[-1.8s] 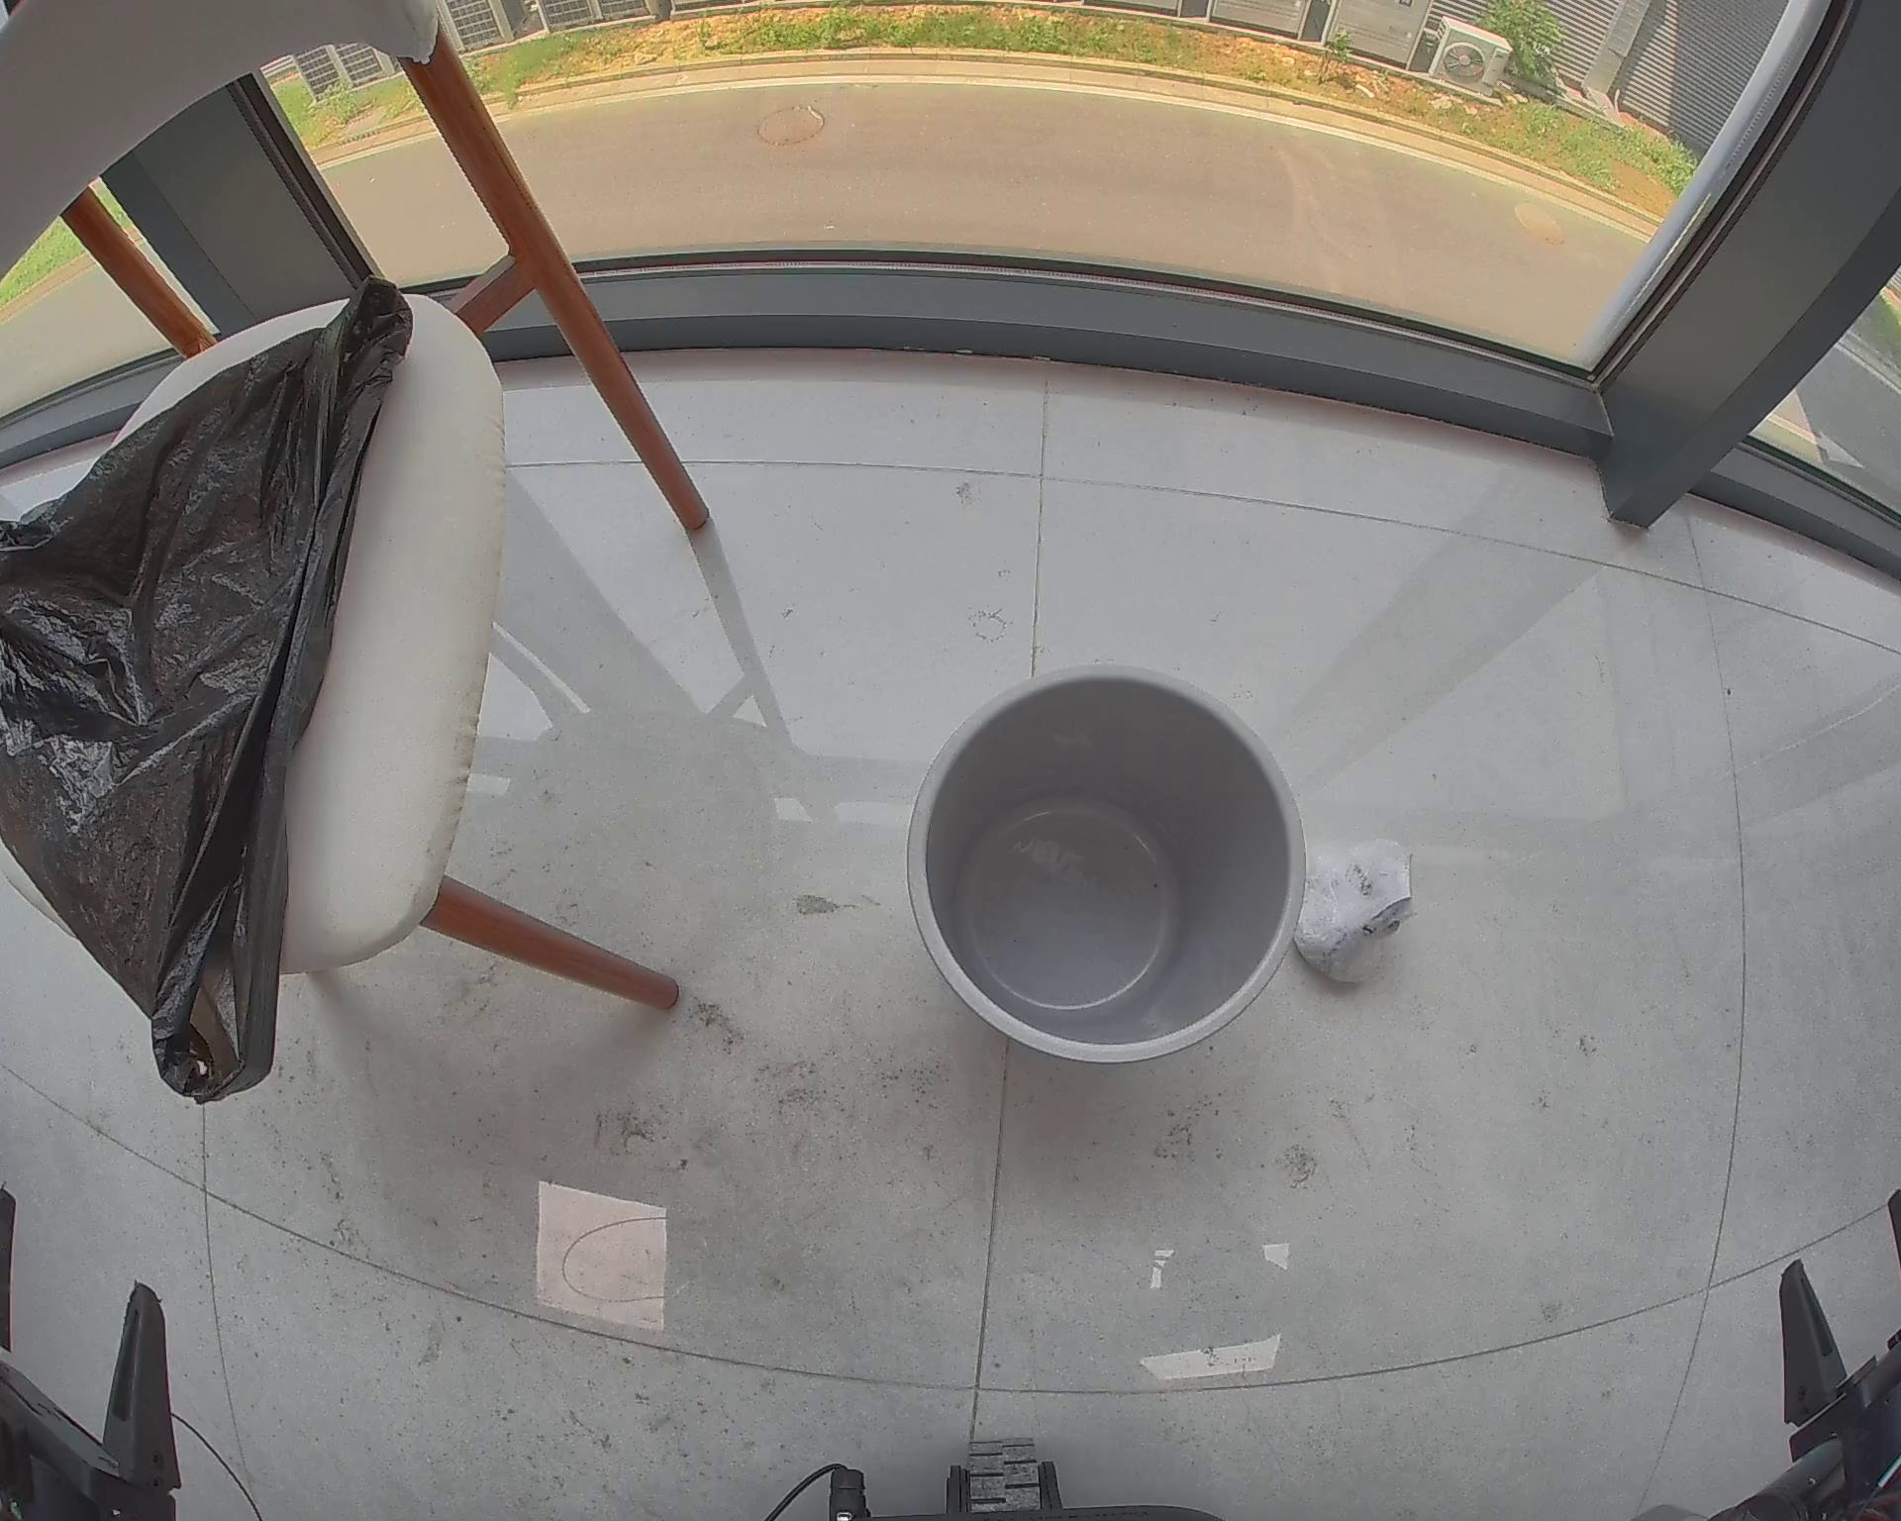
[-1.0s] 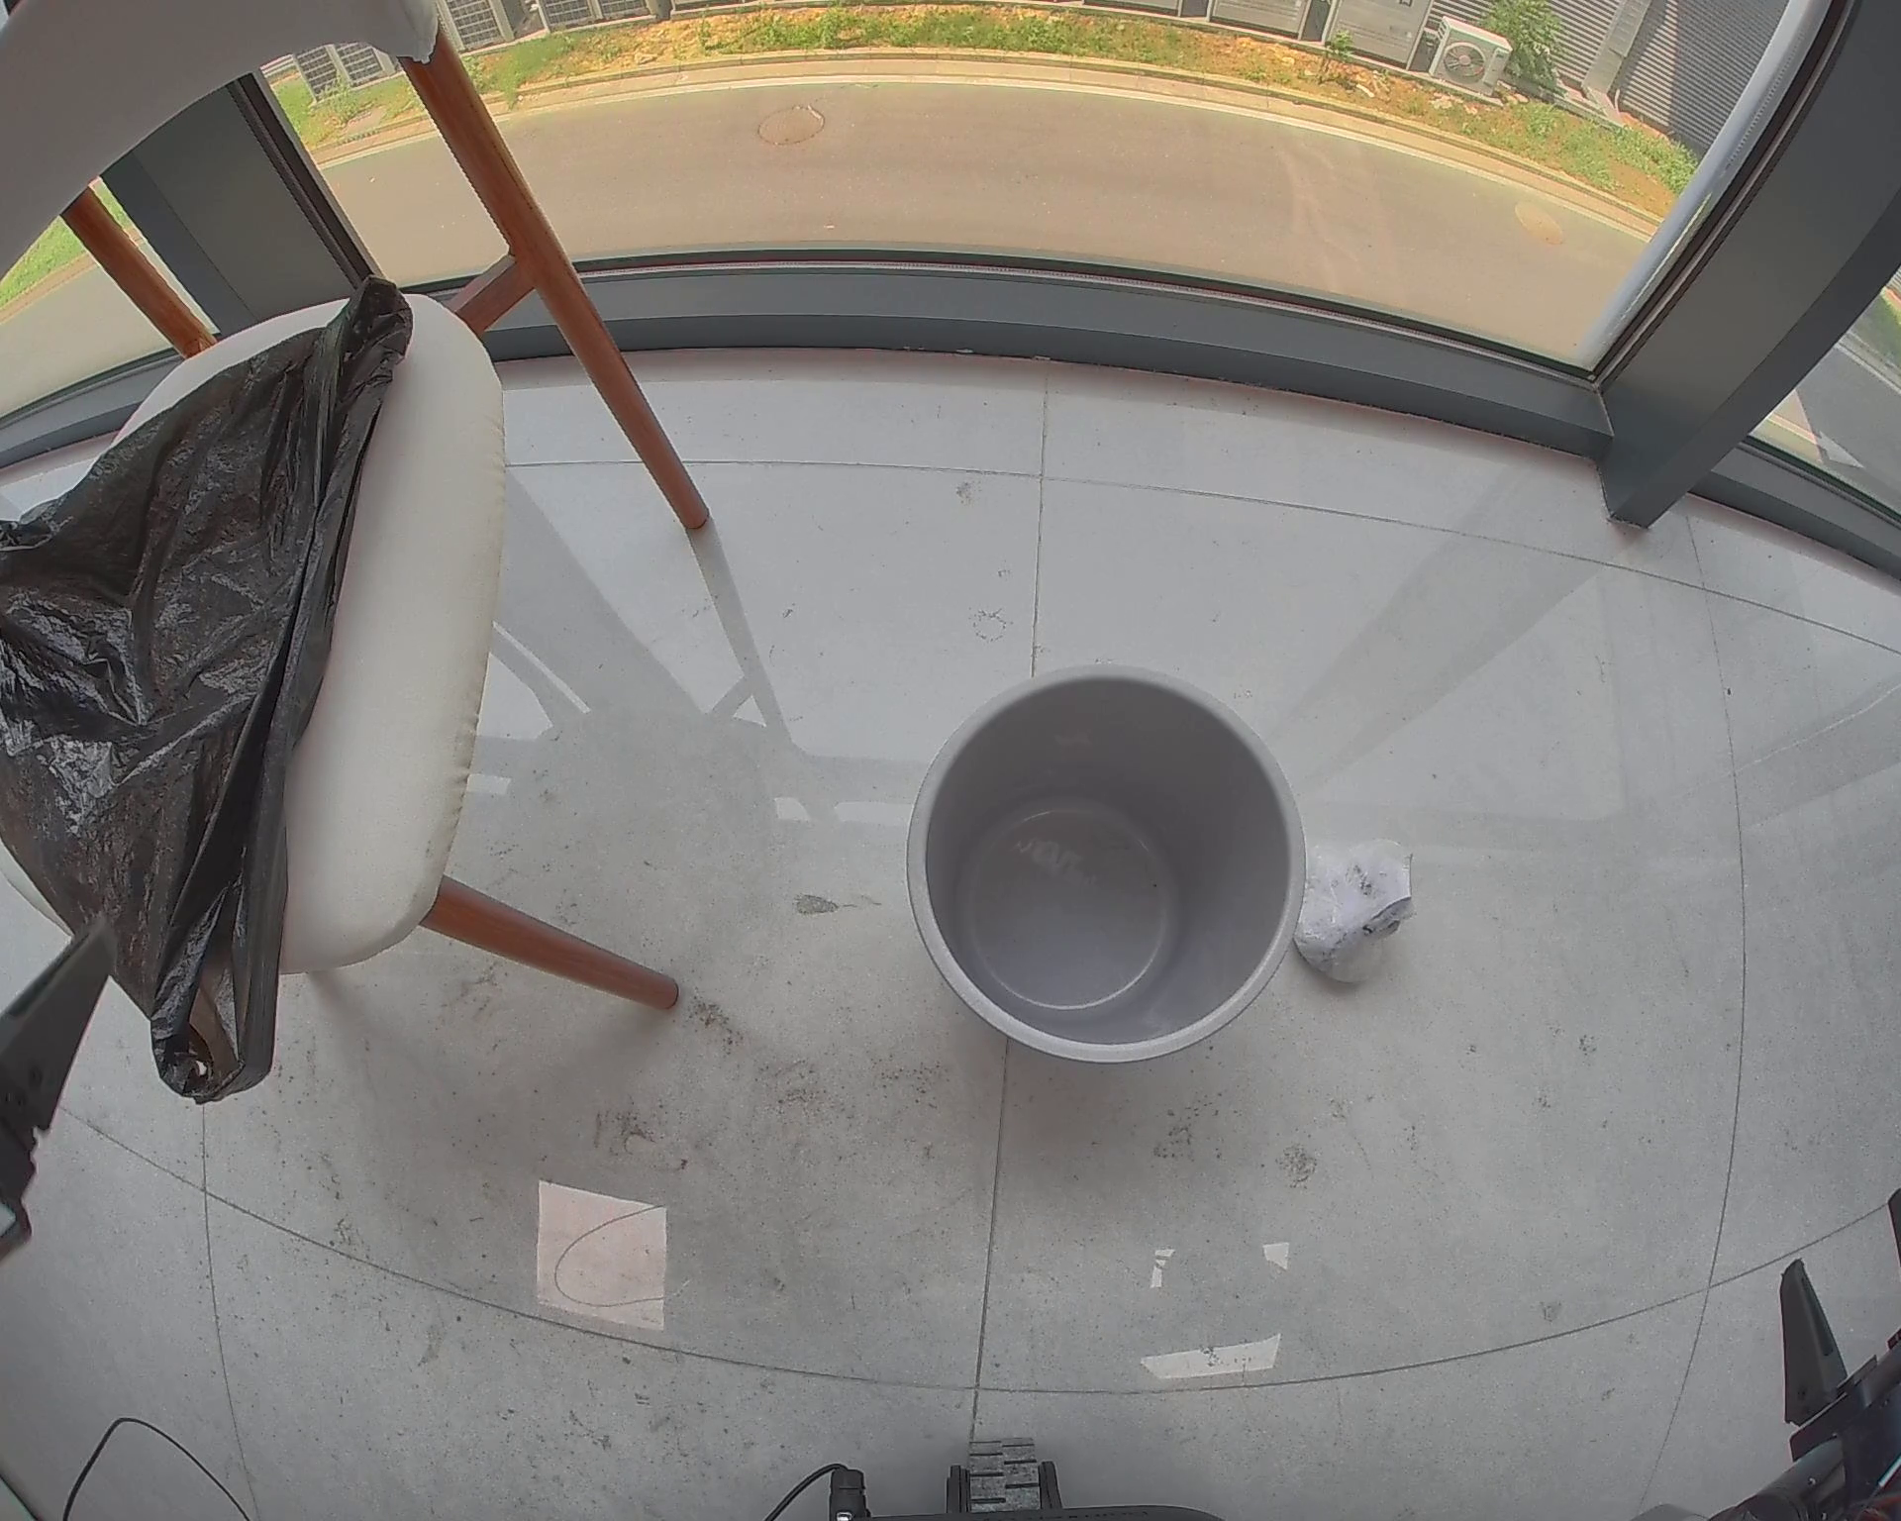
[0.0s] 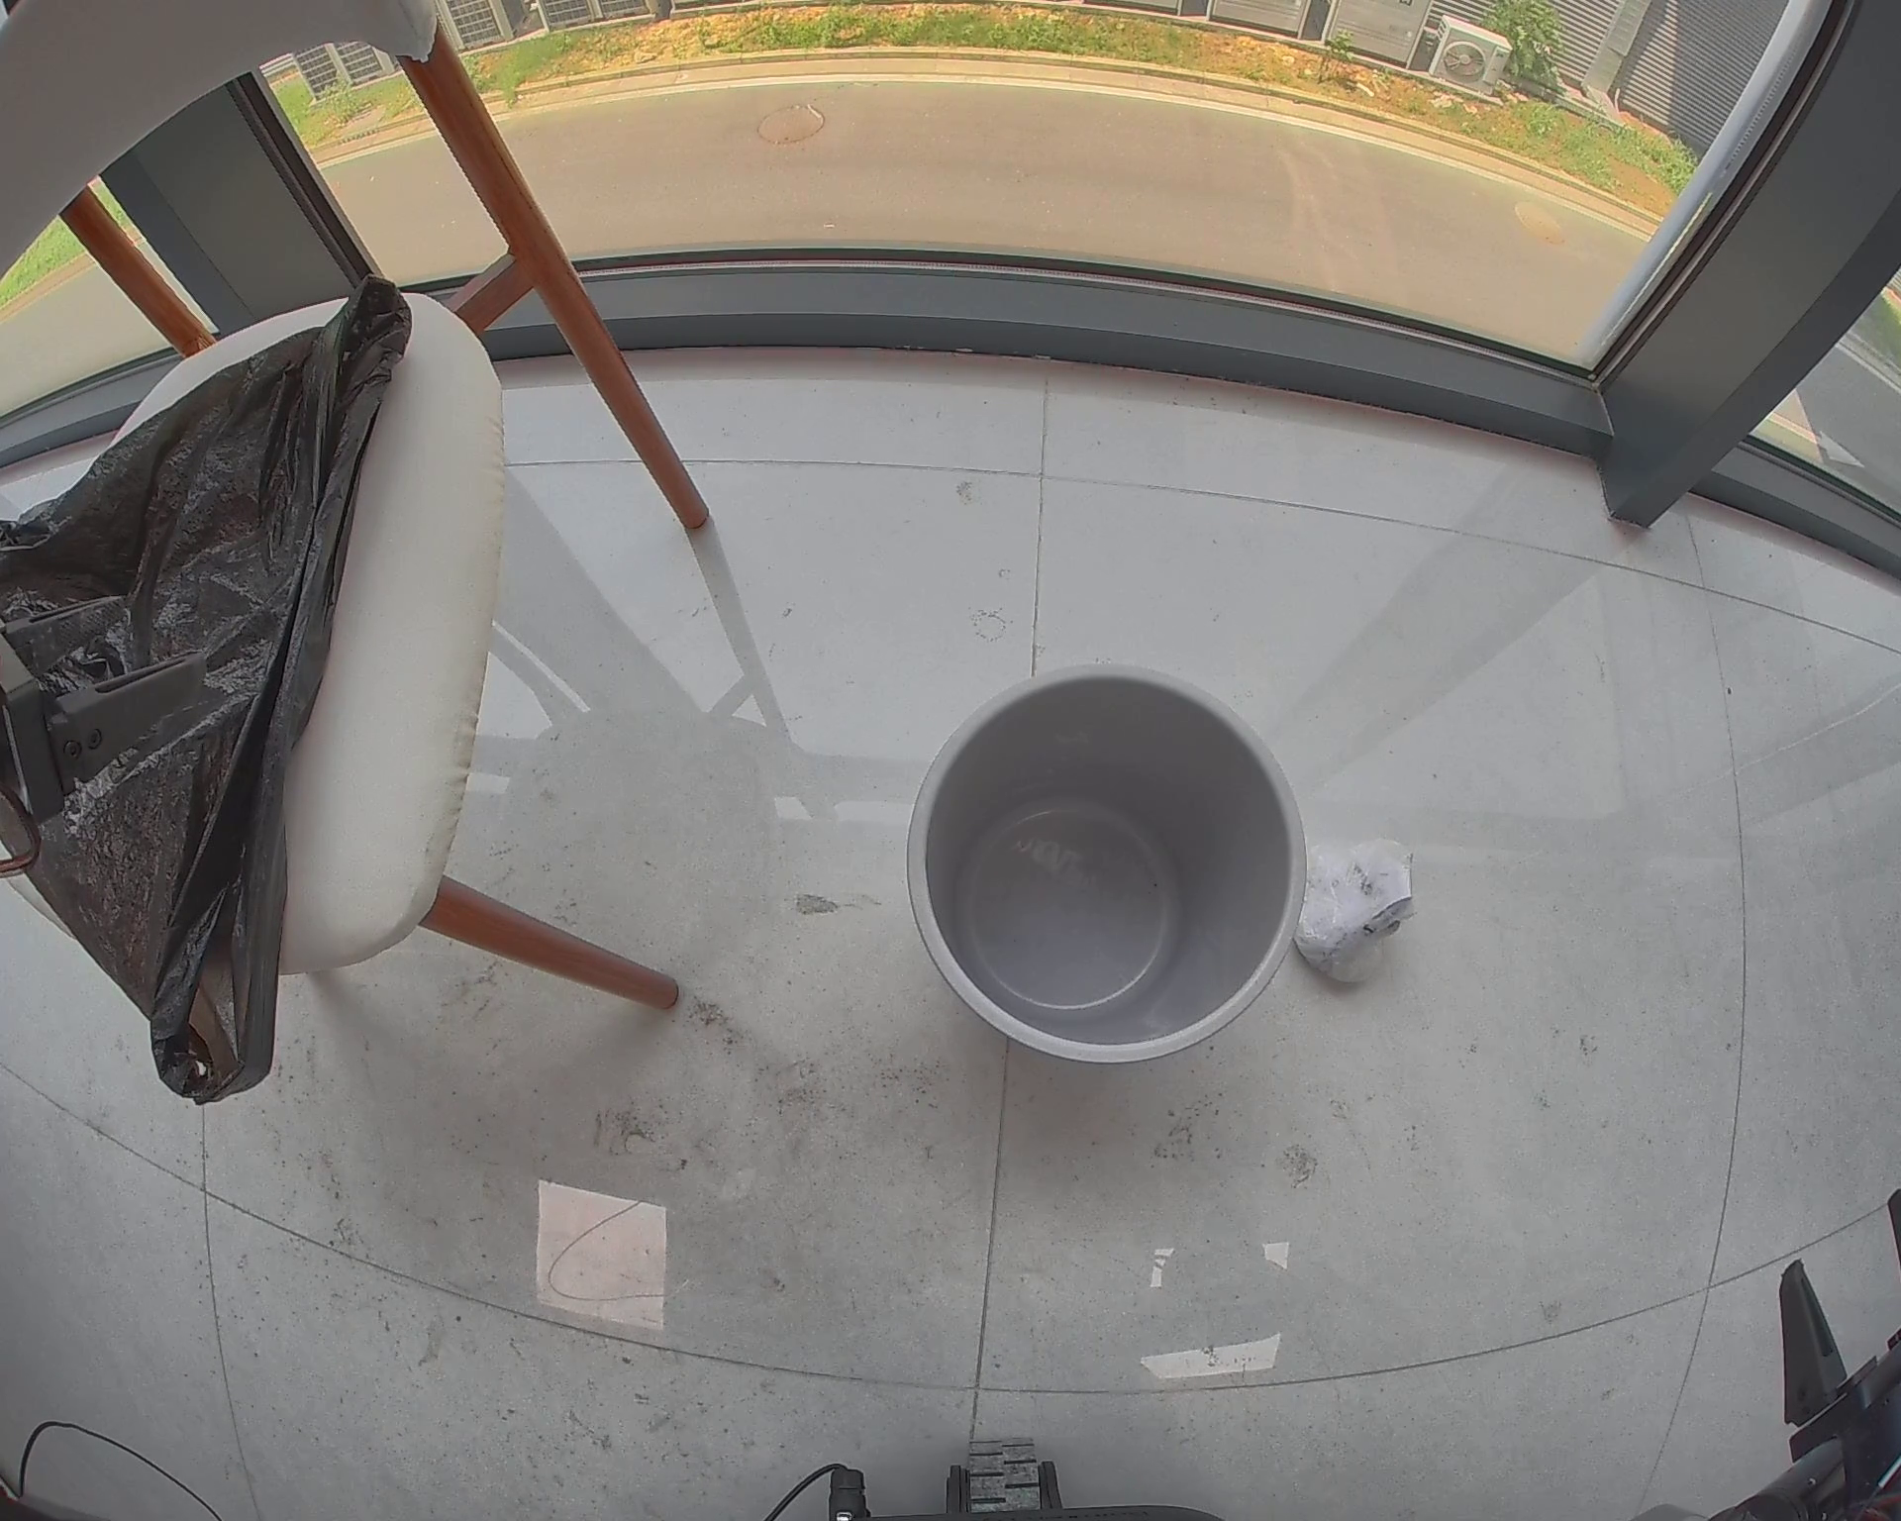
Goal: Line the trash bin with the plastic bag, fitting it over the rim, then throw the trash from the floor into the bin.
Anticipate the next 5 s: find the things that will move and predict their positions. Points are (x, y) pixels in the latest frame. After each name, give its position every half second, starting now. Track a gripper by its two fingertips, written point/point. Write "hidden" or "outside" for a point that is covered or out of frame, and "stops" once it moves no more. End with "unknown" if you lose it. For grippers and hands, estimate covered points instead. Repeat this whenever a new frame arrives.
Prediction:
black plastic bag: (172, 660) (172, 660) (172, 660) (178, 662) (184, 664) (184, 655) (223, 620) (330, 564) (559, 535) (742, 696) (773, 799)
crumpled white paper: (1351, 909) (1351, 909) (1351, 909) (1351, 909) (1351, 909) (1351, 909) (1351, 909) (1331, 911) (1259, 918) (1222, 933) (1215, 936)
robot's left gripper: (120, 608)/(196, 659) (147, 633)/(244, 642) (200, 608)/(314, 603) (256, 555)/(375, 560) (337, 580)/(345, 581) (320, 555)/(326, 554) (342, 518)/(343, 512) (351, 435)/(346, 427) (660, 436)/(657, 426) (790, 485)/(789, 468) (731, 643)/(730, 629)

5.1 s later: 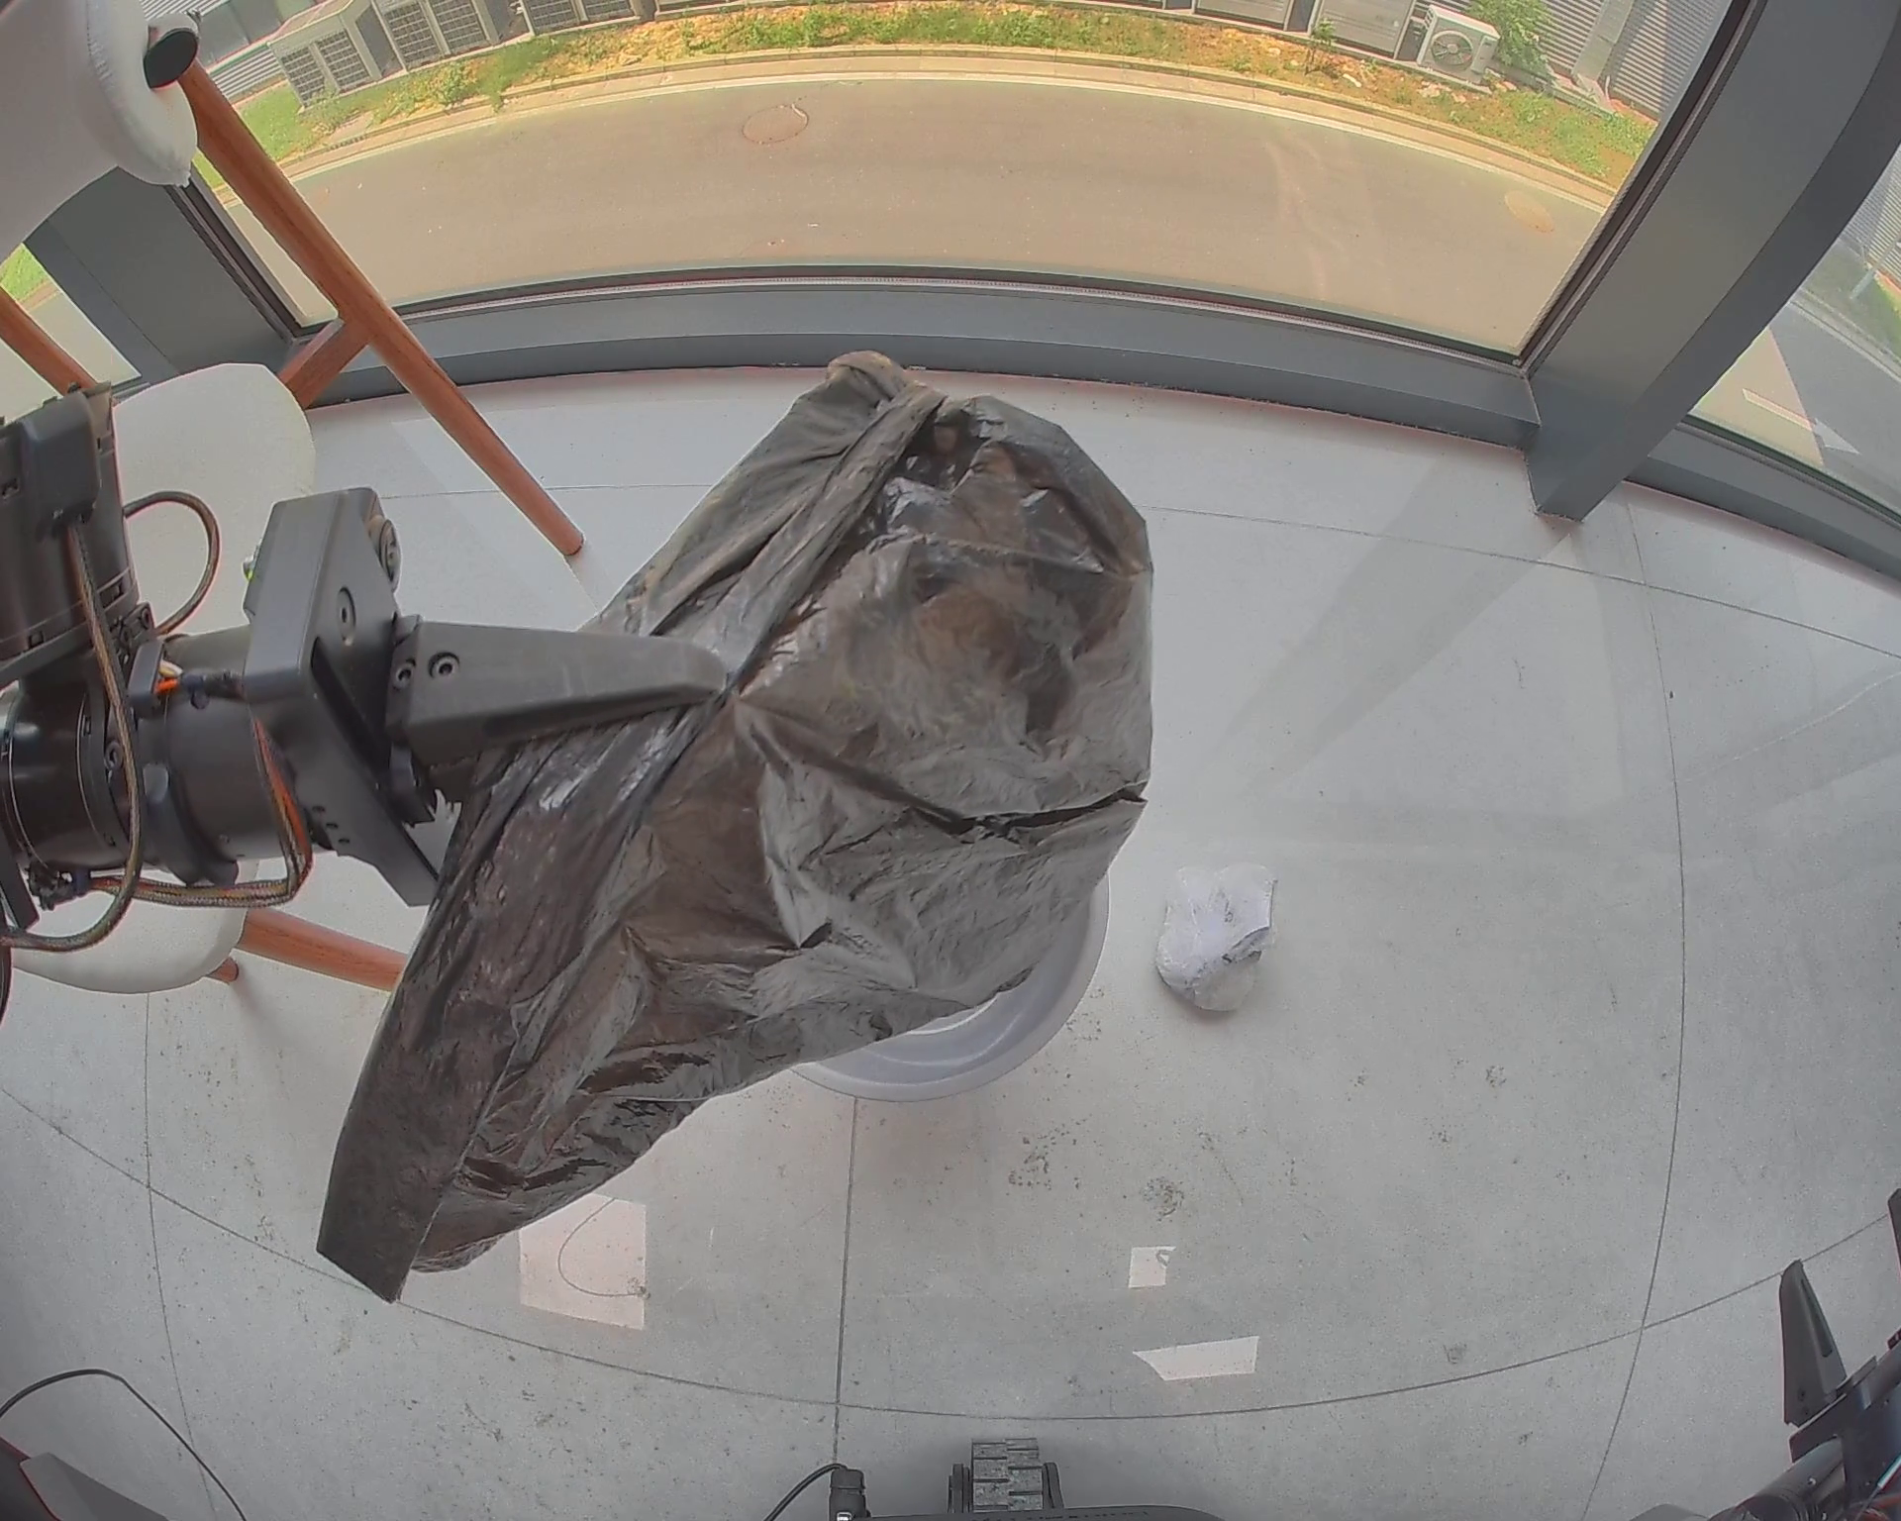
black plastic bag: (772, 817) (743, 802) (776, 835) (809, 857) (840, 861) (872, 865) (890, 867) (888, 867) (886, 867) (898, 873) (929, 888)
robot's left gripper: (713, 681)/(711, 669) (705, 760)/(706, 752) (845, 866)/(853, 868) (922, 886)/(930, 895) (951, 908)/(957, 919) (958, 913)/(963, 925) (959, 935)/(964, 947) (943, 941)/(948, 952) (944, 929)/(949, 940) (939, 931)/(944, 942) (956, 932)/(961, 943)
robot's right gripper: (1793, 1266)/(1892, 1202) (1793, 1266)/(1892, 1202) (1791, 1268)/(1891, 1204) outside (1739, 868)/(1793, 899) (1165, 697)/(1324, 797) (1008, 695)/(1173, 791) (1076, 656)/(1236, 755) (1103, 726)/(1263, 802) (1032, 803)/(1178, 851) (1105, 859)/(1112, 861)

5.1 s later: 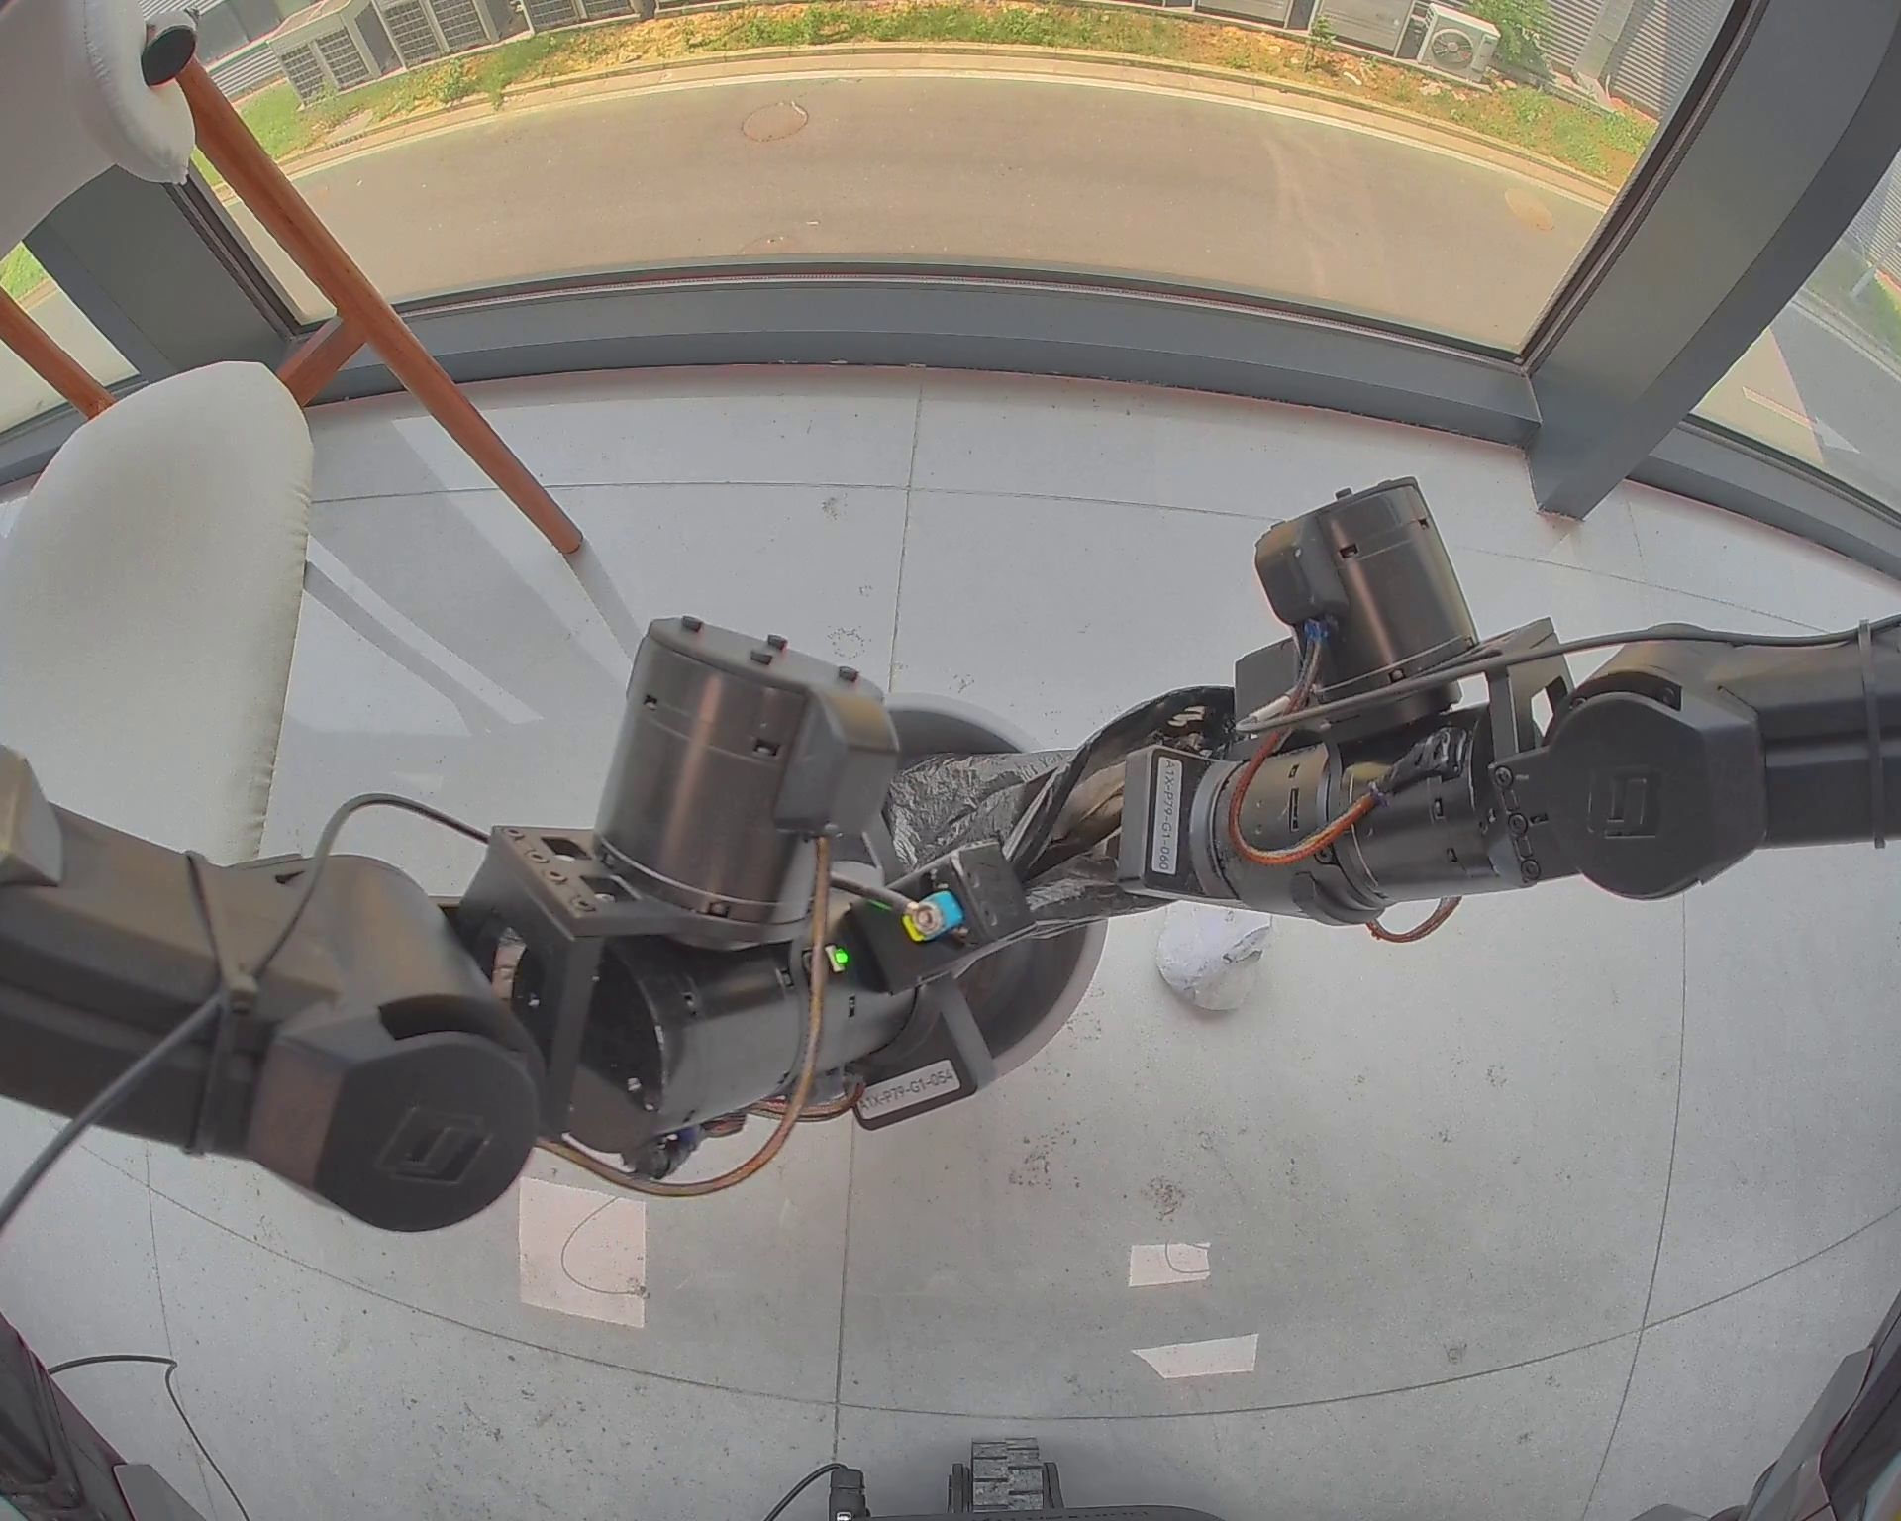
black plastic bag: (936, 891) (974, 927) (956, 966) (969, 959) (974, 952) (974, 945) (962, 925) (942, 899) (927, 876) (907, 866) (893, 869)
robot's left gripper: (972, 928)/(977, 939) (964, 891)/(1051, 1070) (891, 901)/(990, 1070) (936, 902)/(1023, 1065) (941, 910)/(1023, 1069) (917, 905)/(995, 1052) (950, 970)/(954, 977) (805, 778)/(811, 785) (760, 709)/(765, 715) (705, 672)/(710, 678) (629, 592)/(751, 687)
robot's right gripper: (1113, 862)/(1120, 864) (1131, 866)/(1137, 866) (1151, 892)/(1157, 893) (1151, 889)/(1158, 890) (1155, 891)/(1162, 891) (1156, 892)/(1162, 893) (1165, 902)/(1171, 902) (1144, 782)/(1150, 783) (1090, 788)/(1222, 786) (1184, 749)/(1312, 750) (1248, 795)/(1370, 793)

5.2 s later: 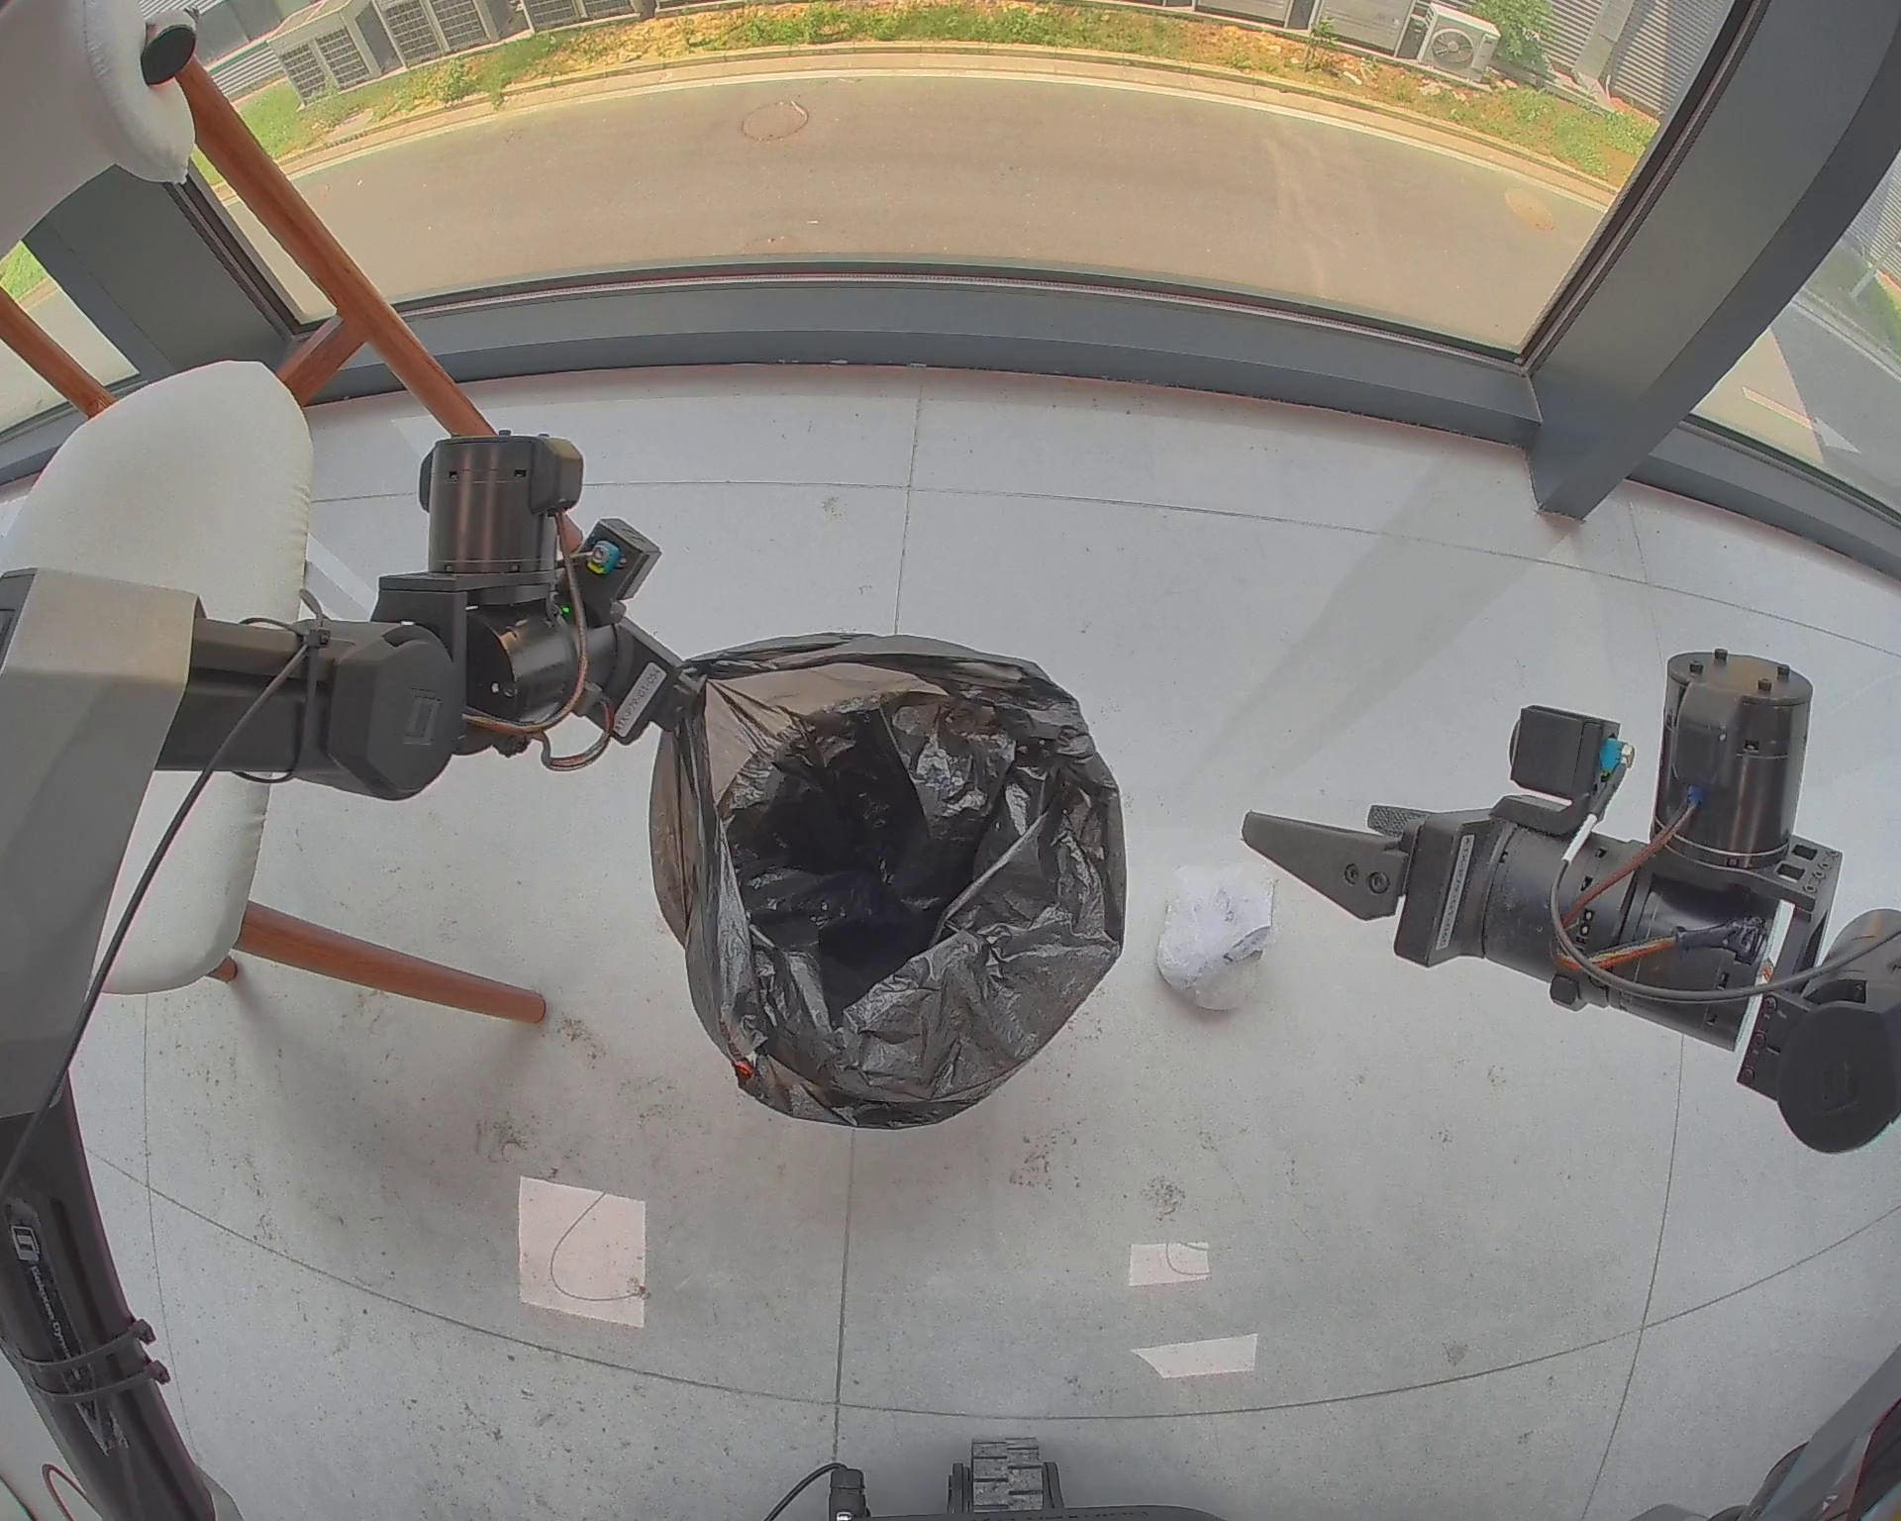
black plastic bag: (888, 870) (912, 902) (899, 933) (874, 946) (874, 948) (876, 948) (876, 948) (876, 948) (876, 948) (876, 853) (950, 809)
crumpled white paper: (1215, 936) (1215, 936) (1215, 936) (1215, 936) (1215, 936) (1215, 936) (1215, 936) (1215, 936) (1215, 936) (1215, 861) (1266, 831)
robot's left gripper: (577, 587)/(696, 677) (624, 683)/(742, 778) (584, 799)/(697, 903) (515, 826)/(627, 934) (515, 890)/(632, 1011) (610, 907)/(724, 1026) (529, 1029)/(630, 1150) (519, 899)/(636, 1025) (467, 836)/(600, 970) (424, 821)/(563, 953) (369, 758)/(517, 874)
robot's right gripper: (1248, 833)/(1371, 826) (1249, 851)/(1371, 842) (1255, 889)/(1377, 875) (1258, 892)/(1380, 878) (1259, 894)/(1381, 882) (1261, 898)/(1383, 885) (1258, 902)/(1379, 887) (1380, 959)/(1491, 956) (1363, 983)/(1472, 974) (1286, 894)/(1395, 893) (1248, 839)/(1354, 836)

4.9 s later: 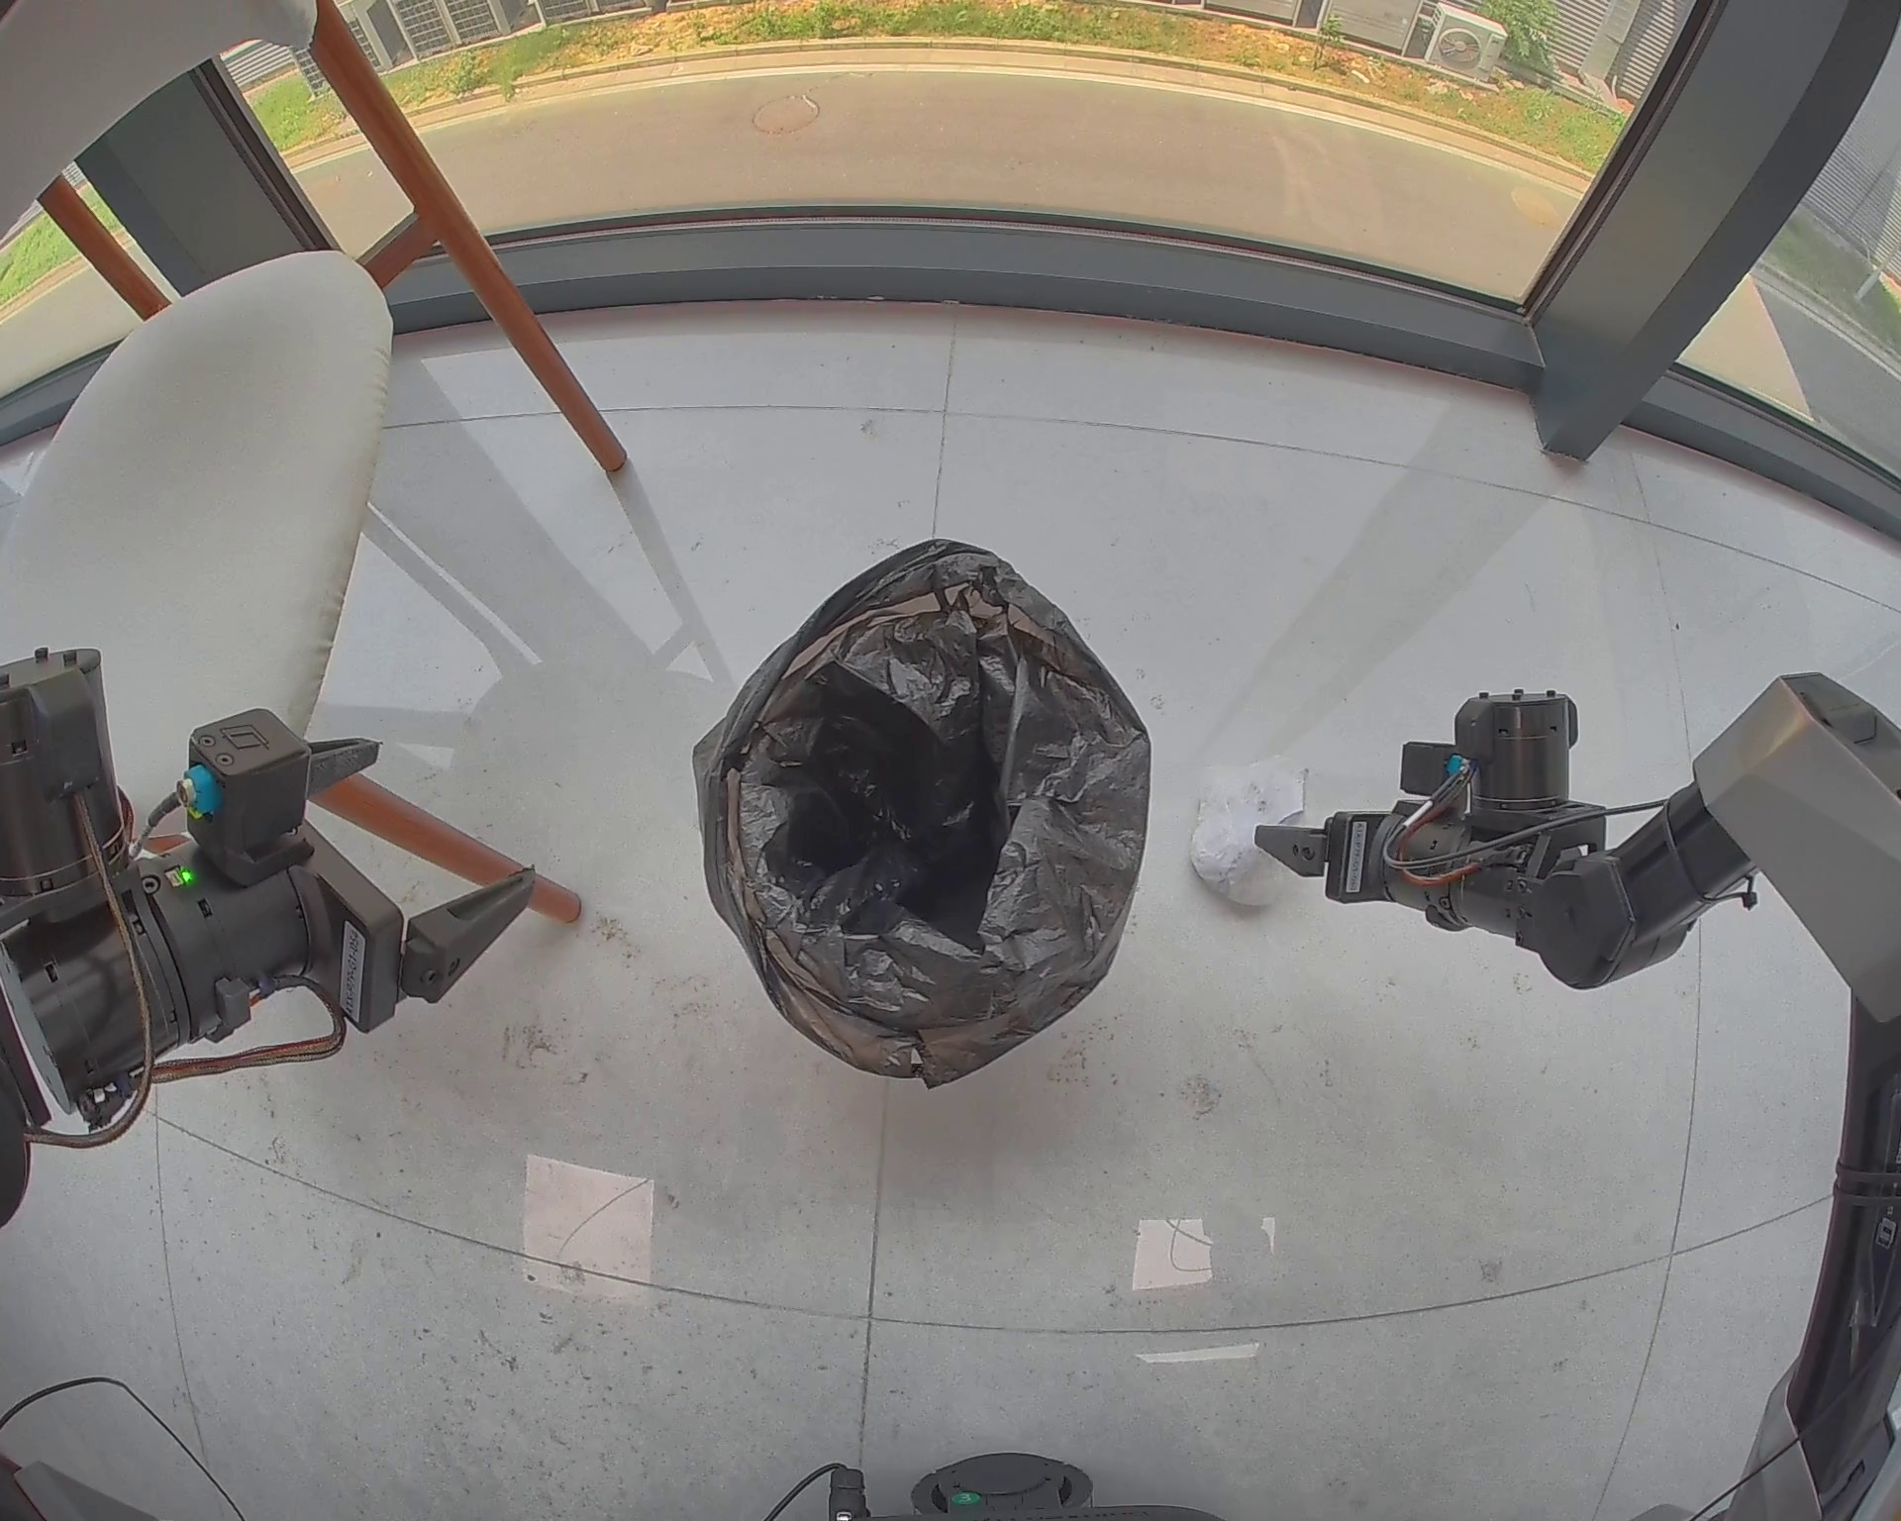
black plastic bag: (924, 811) (1058, 802) (1054, 796) (1022, 796) stops
crumpled white paper: (1247, 832) (1343, 826) (1340, 820) (1313, 820) (1315, 817) (1342, 775) (1384, 686) (1232, 805) (1057, 821) (998, 844) (998, 844)
robot's left gripper: (376, 760)/(525, 879) (366, 761)/(516, 866) (374, 766)/(523, 868) (365, 739)/(516, 836) (369, 730)/(520, 826) (370, 726)/(521, 820) (369, 729)/(519, 824) (370, 745)/(520, 842) (360, 751)/(511, 848) (104, 835)/(246, 887) (65, 1146)/(217, 1252)
robot's right gripper: (1258, 840)/(1365, 839) (1274, 825)/(1375, 822) (1329, 876)/(1430, 874) (1331, 770)/(1430, 771) (1286, 798)/(1372, 792) (1352, 758)/(1361, 758) (1426, 653)/(1434, 655) (1249, 759)/(1257, 756) (1189, 679)/(1280, 665) (1574, 637)/(1639, 652) (1766, 1014)/(1809, 930)

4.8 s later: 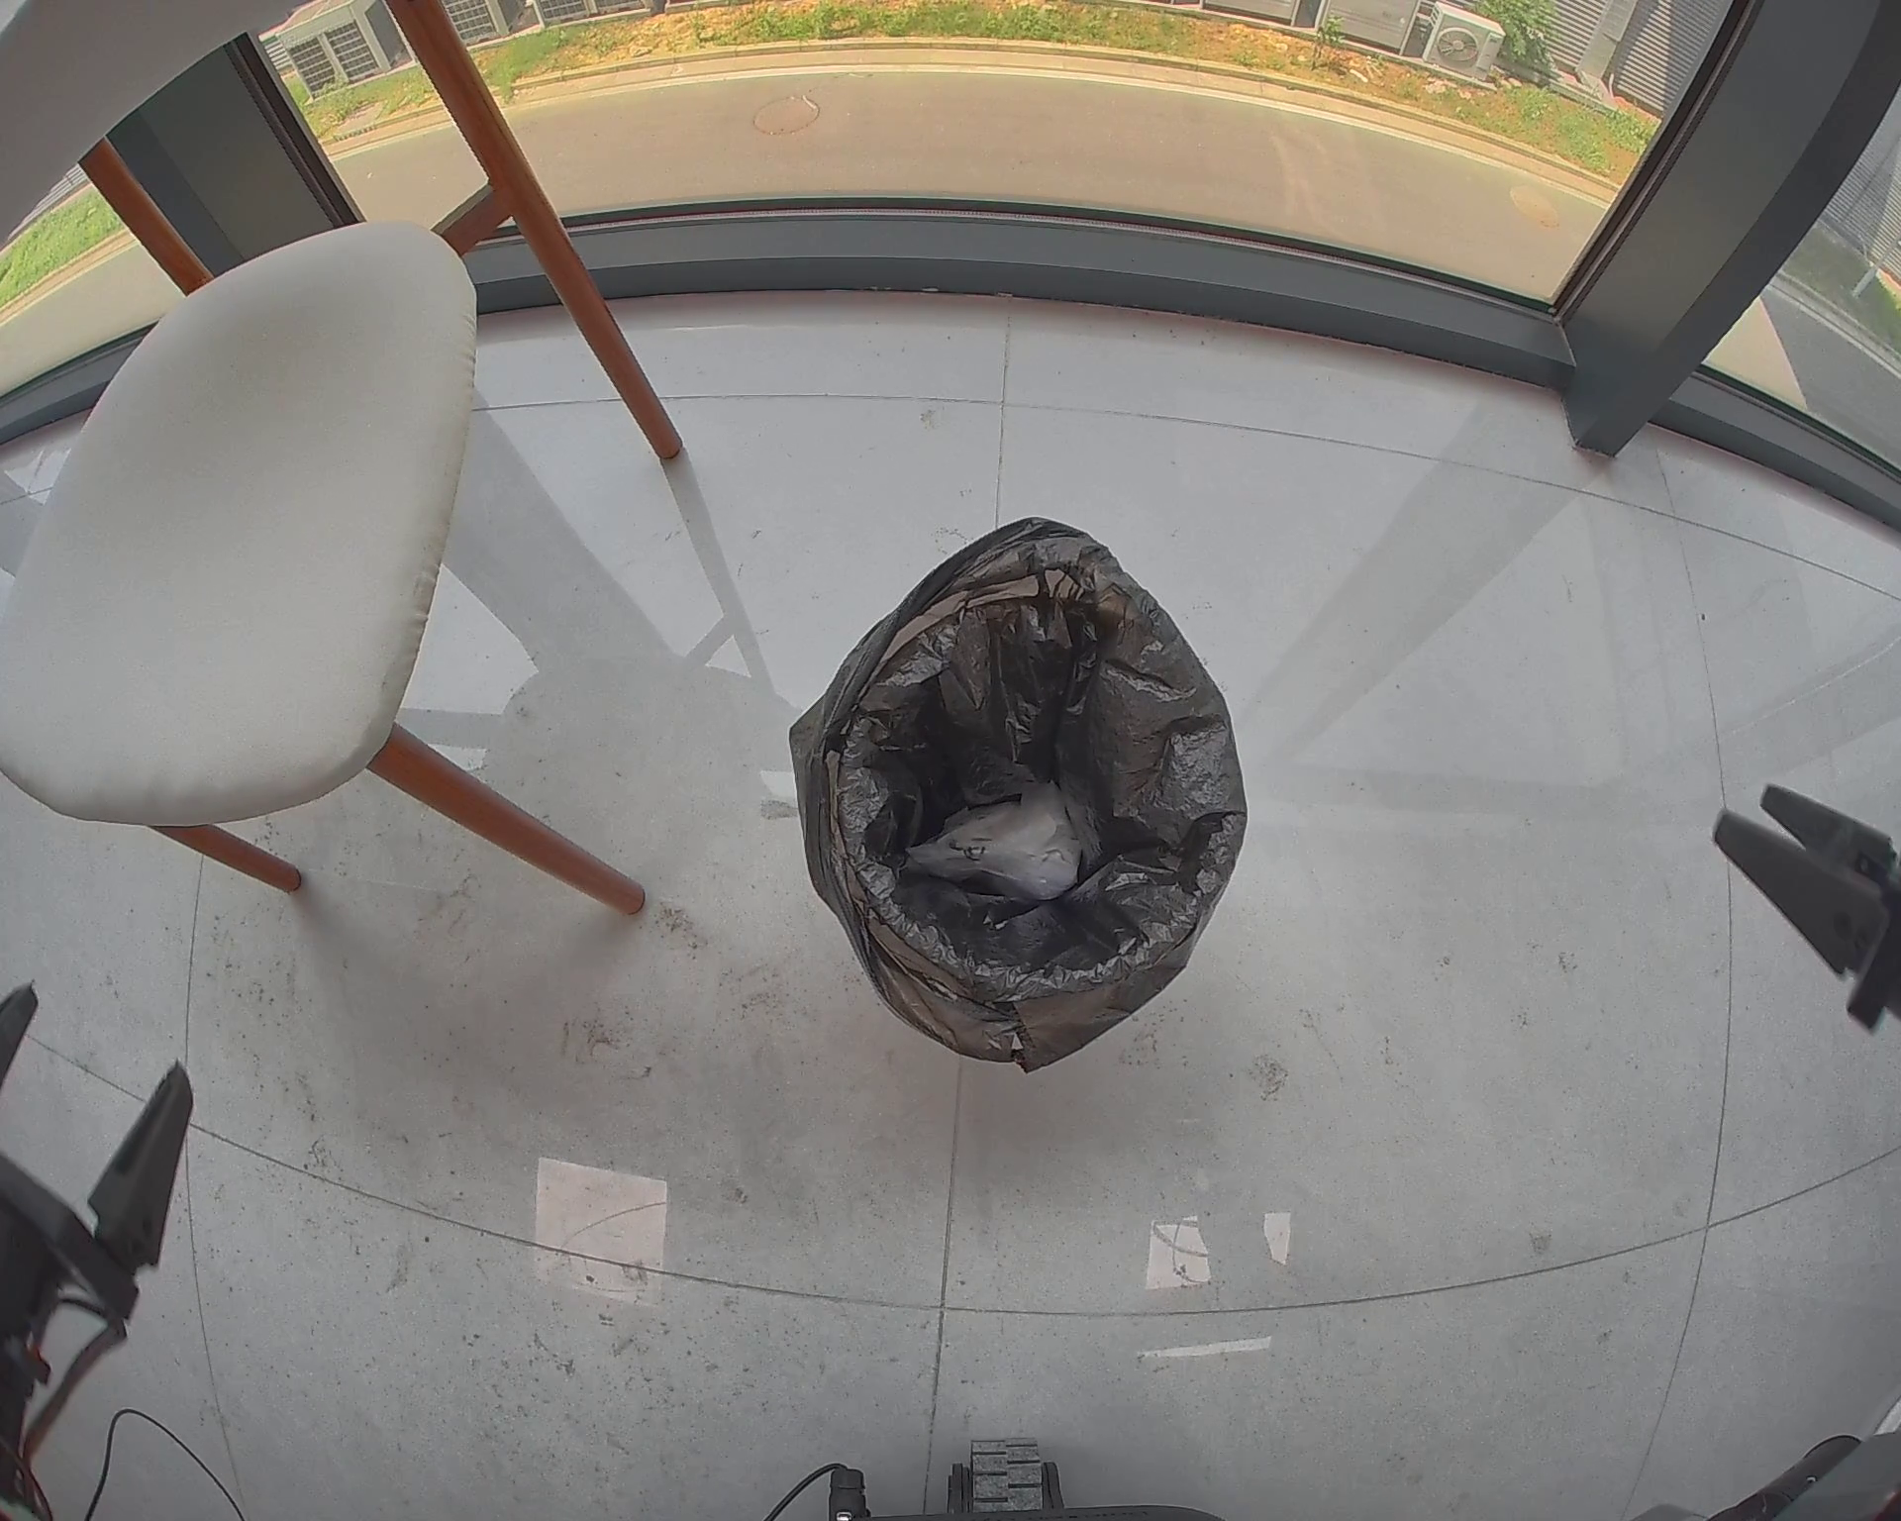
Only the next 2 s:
robot's left gripper: (38, 1000)/(181, 1073) (98, 1243)/(246, 1347) (91, 1277)/(224, 1345) stops
robot's right gripper: (1718, 834)/(1765, 808) (1725, 1327)/(1807, 1155) (1787, 1255)/(1890, 1191) (1781, 1279)/(1888, 1201) (1783, 1278)/(1886, 1203)

